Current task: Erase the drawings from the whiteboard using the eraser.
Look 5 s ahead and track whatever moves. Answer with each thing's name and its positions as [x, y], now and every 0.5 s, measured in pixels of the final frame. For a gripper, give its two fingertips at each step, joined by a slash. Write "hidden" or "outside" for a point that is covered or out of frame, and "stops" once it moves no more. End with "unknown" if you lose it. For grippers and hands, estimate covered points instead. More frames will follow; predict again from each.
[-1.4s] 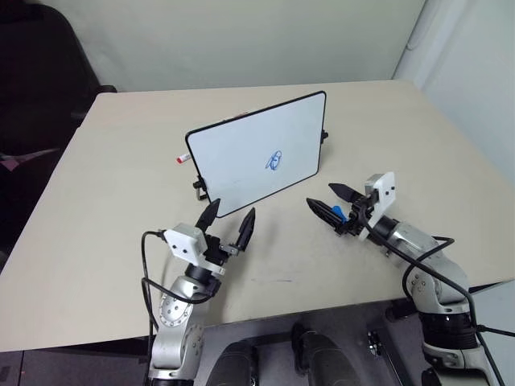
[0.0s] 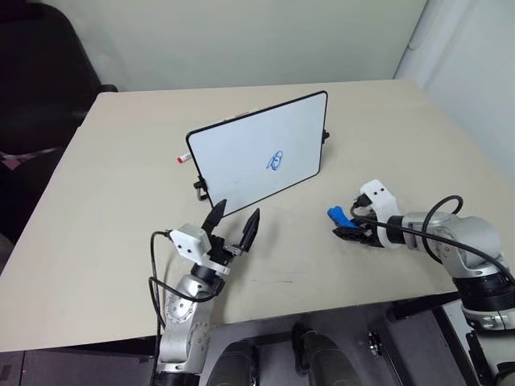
blue eraser: [341, 219] [322, 198] [298, 172] [281, 156] [274, 175] [281, 154] [270, 172] [268, 158] [281, 146] [304, 140] [321, 186]
left gripper: [226, 199]/[259, 208] [222, 200]/[255, 209] [218, 200]/[250, 209] [209, 201]/[244, 209] [204, 203]/[239, 211] [204, 203]/[238, 211] [203, 203]/[238, 211] [204, 201]/[239, 208] [204, 198]/[239, 206] [204, 195]/[240, 205] [215, 197]/[249, 206]
right gripper: [332, 231]/[351, 219] [315, 206]/[329, 201] [292, 177]/[304, 178] [274, 165]/[287, 165] [268, 181]/[281, 180] [275, 163]/[288, 162] [265, 179]/[277, 177] [263, 168]/[276, 165] [276, 156]/[289, 154] [299, 150]/[311, 149] [316, 187]/[327, 185]

